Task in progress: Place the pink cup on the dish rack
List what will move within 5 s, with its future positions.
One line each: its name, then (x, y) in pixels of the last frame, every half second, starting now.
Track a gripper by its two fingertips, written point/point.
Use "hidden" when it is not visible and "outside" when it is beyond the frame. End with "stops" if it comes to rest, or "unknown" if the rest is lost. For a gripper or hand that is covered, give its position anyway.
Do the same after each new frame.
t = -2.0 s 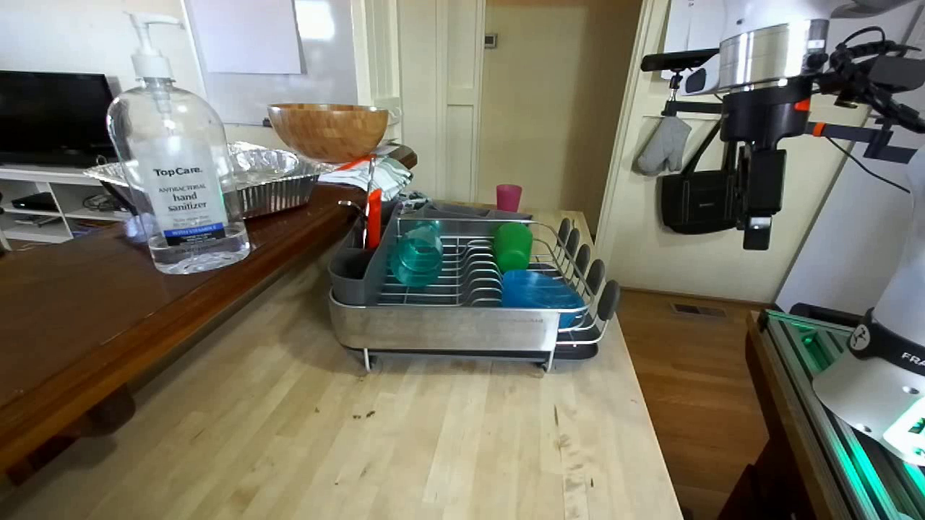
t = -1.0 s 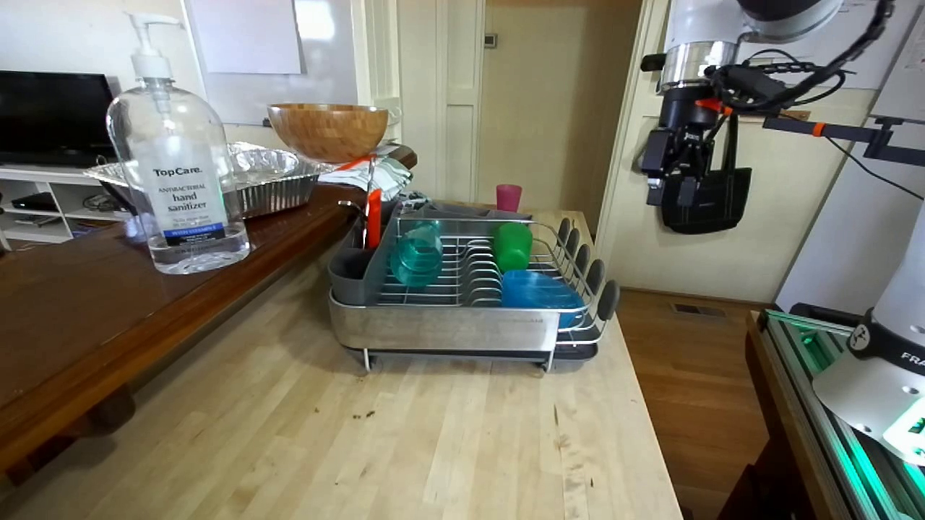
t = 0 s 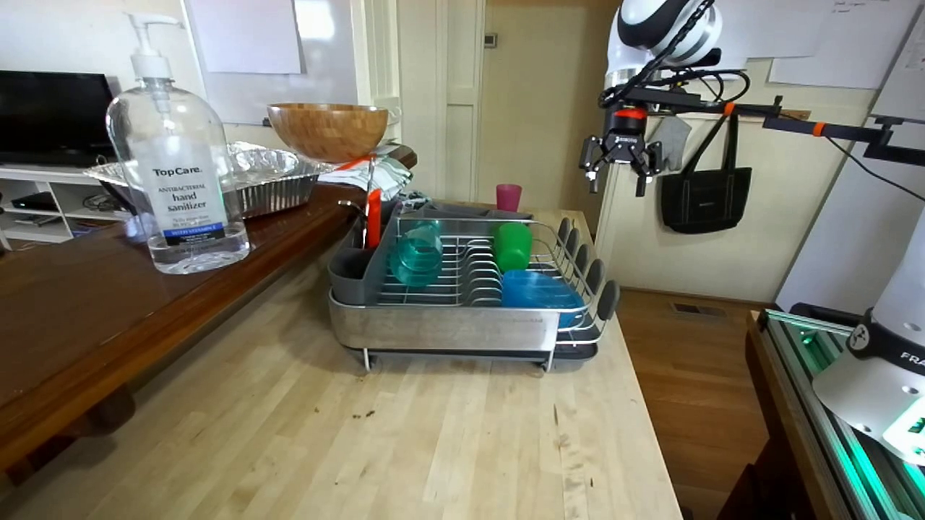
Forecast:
gripper: (640, 197)/(597, 195) (616, 188)/(576, 185) (599, 180)/(565, 177) (592, 174)/(561, 169) (572, 169)/(547, 162) (568, 177)/(543, 171) (571, 192)/(553, 188) (563, 191)/(550, 187) (540, 201)/(530, 195) (529, 203)/(520, 197) (541, 214)/(532, 208)

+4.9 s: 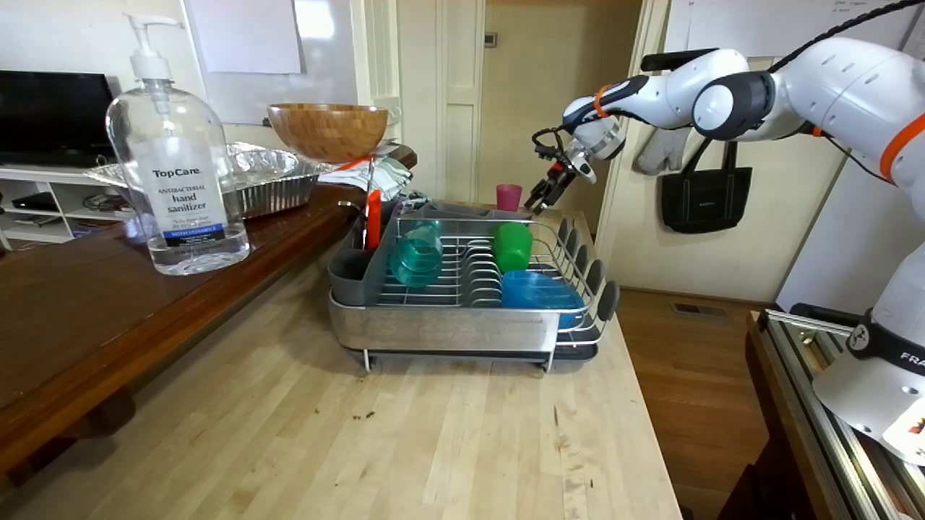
gripper: (536, 214)/(528, 208) (552, 211)/(544, 205) (557, 203)/(547, 195) (555, 202)/(544, 194) (512, 171)/(501, 163) (495, 159)/(486, 152) (514, 171)/(504, 165) (509, 169)/(499, 163) (512, 171)/(501, 165) (517, 186)/(510, 180) (525, 196)/(519, 190)

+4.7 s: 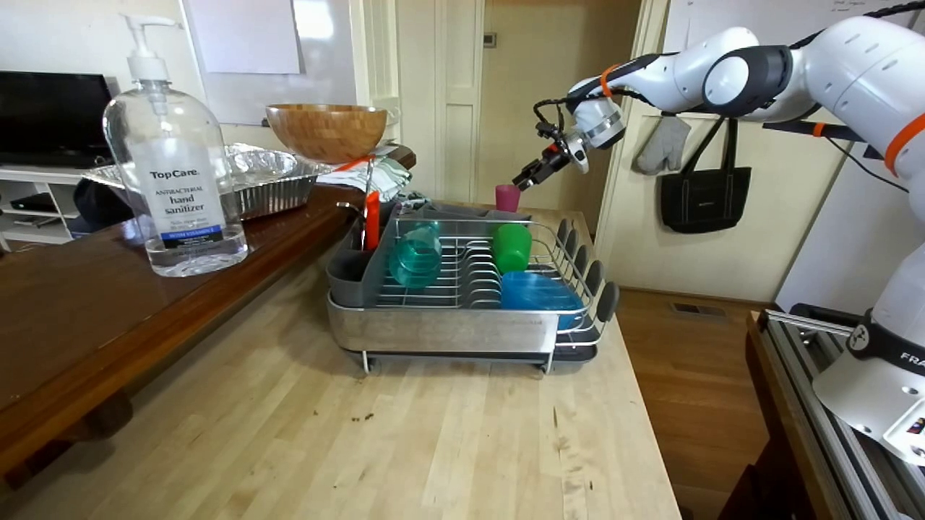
pink plastic cup: (507, 198) (507, 198) (507, 198) (507, 198) (507, 198) (506, 199) (505, 199) (515, 186) (525, 157) (518, 140) (515, 104)
gripper: (522, 190)/(515, 184) (527, 199)/(520, 194) (525, 204)/(518, 199) (526, 210)/(520, 205) (521, 211)/(514, 206) (520, 213)/(512, 208) (514, 215)/(509, 211) (521, 203)/(517, 199) (539, 168)/(531, 161) (531, 156)/(519, 148) (526, 119)/(514, 105)

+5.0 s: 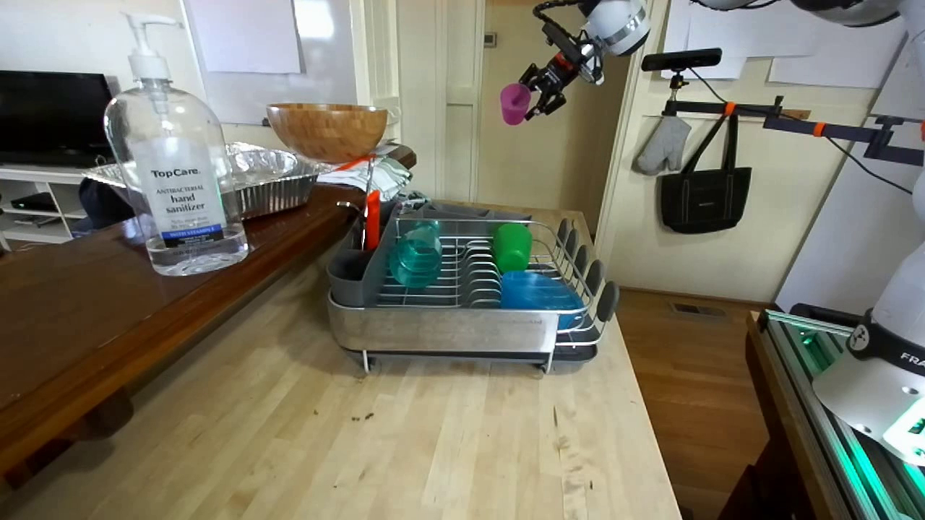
pink plastic cup: (515, 104) (517, 104) (497, 75) (510, 60) (521, 59) (507, 49) (489, 36) (485, 37) (506, 49) (519, 105) (475, 133)
gripper: (526, 119)/(514, 105) (530, 120)/(518, 105) (509, 88)/(493, 71) (521, 63)/(498, 47) (532, 62)/(508, 47) (526, 24)/(499, 13) (502, 8)/outside (497, 15)/(459, 6) (516, 5)/outside (546, 75)/(501, 72) (494, 101)/(449, 100)

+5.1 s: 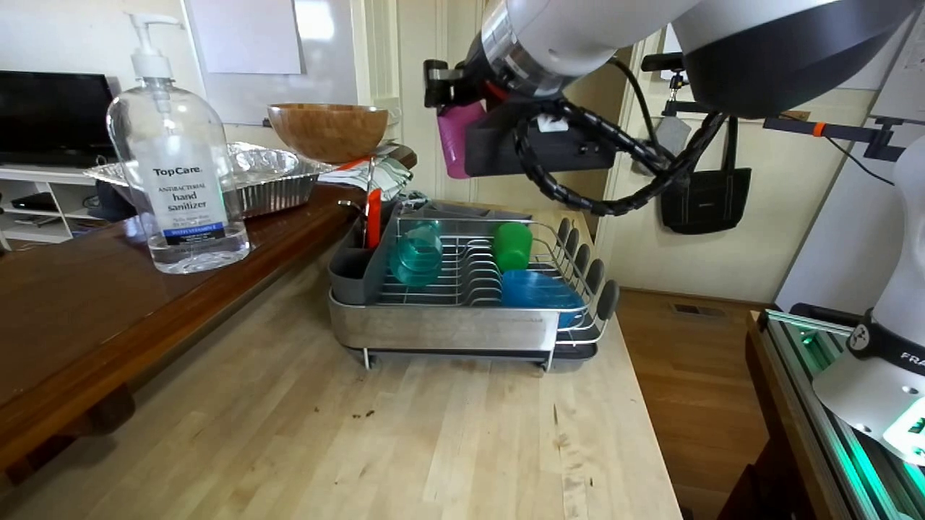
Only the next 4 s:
pink plastic cup: (467, 136) (478, 146) (516, 207) (489, 210) (462, 214) hidden (462, 261) (449, 267) (436, 272)
gripper: (485, 104)/(440, 104) (498, 111)/(453, 111) (534, 174)/(488, 173) (498, 183)/(451, 179) (483, 189)/(436, 186) (472, 197)/(428, 193) (458, 225)/(415, 223) (444, 240)/(403, 238) (476, 234)/(411, 233)

